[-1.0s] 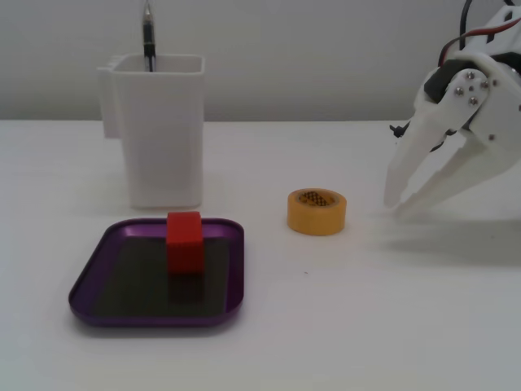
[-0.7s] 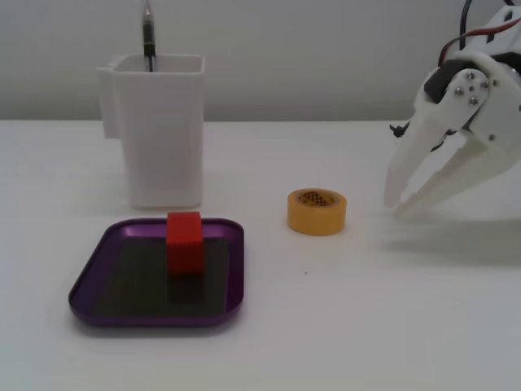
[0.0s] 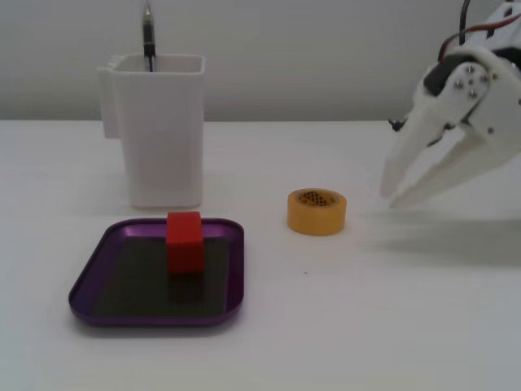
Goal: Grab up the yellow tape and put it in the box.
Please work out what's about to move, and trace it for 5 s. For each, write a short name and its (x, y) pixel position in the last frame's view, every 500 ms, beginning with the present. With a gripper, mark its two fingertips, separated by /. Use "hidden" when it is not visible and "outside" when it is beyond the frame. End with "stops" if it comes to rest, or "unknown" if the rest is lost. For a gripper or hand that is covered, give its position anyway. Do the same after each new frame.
yellow tape roll: (317, 212) (317, 212) (317, 212) (317, 212) (322, 203) (329, 183) (277, 230) (188, 253) (152, 257) (162, 262) (177, 282)
white robot gripper: (385, 196)/(392, 206) (357, 128)/(388, 147) (318, 181)/(375, 181) (313, 188)/(368, 189) (326, 211)/(376, 212) (342, 191)/(365, 192) (293, 239)/(318, 239) (206, 265)/(232, 265) (169, 269)/(196, 267) (170, 263)/(207, 262) (149, 244)/(225, 243)

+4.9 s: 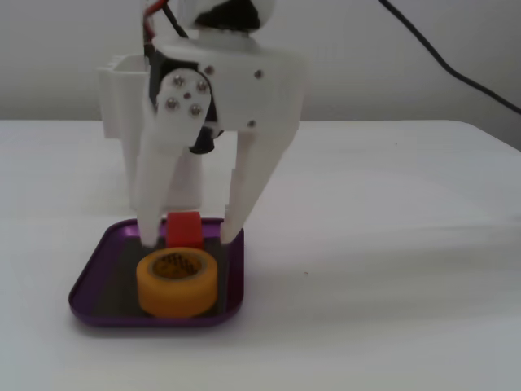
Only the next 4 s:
white robot gripper: (149, 244)/(225, 243) outside outside (351, 112)/(417, 147) (338, 123)/(383, 167) (364, 170)/(385, 192) (379, 198)/(387, 208) stops

